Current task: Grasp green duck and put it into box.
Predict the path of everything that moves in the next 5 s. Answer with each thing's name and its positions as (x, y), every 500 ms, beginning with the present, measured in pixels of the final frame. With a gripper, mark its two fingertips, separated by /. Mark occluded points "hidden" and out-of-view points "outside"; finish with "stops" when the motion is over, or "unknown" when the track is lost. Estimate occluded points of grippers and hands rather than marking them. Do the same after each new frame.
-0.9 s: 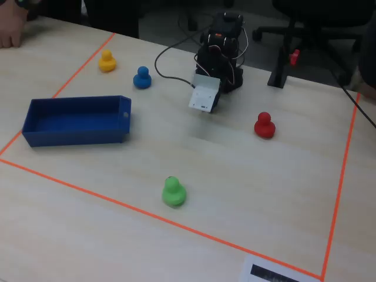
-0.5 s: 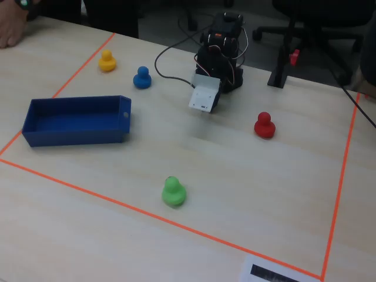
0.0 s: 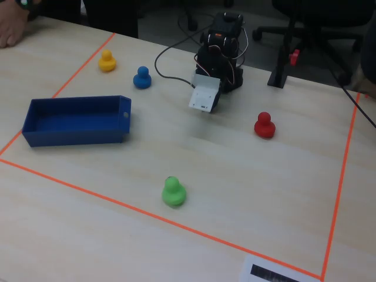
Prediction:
green duck: (174, 192) (174, 192) (174, 192) (174, 192) (174, 192) (174, 192) (174, 192) (174, 192) (173, 192) (168, 189) (154, 170)
gripper: (205, 112)/(207, 112) (205, 112)/(207, 112) (205, 112)/(207, 112) (205, 112)/(207, 112) (202, 113)/(202, 113) (174, 129)/(190, 135) (167, 169)/(202, 179) (156, 186)/(193, 199) (154, 190)/(186, 202) (156, 195)/(162, 197) (152, 191)/(155, 192)

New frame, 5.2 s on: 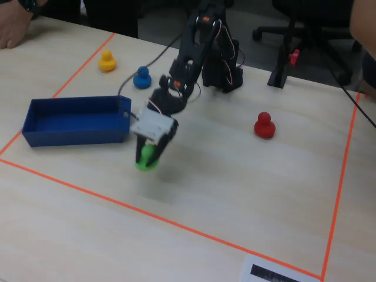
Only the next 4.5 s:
green duck: (147, 159) (105, 106) (87, 108) (84, 117) (86, 123) stops
gripper: (139, 169)/(143, 170) (89, 105)/(91, 107) (72, 108)/(74, 110) (67, 116)/(72, 124) (68, 101)/(76, 114) (163, 104)/(163, 104) (200, 113)/(200, 113) (204, 110)/(204, 110) (203, 111)/(207, 112) (203, 111)/(208, 112)

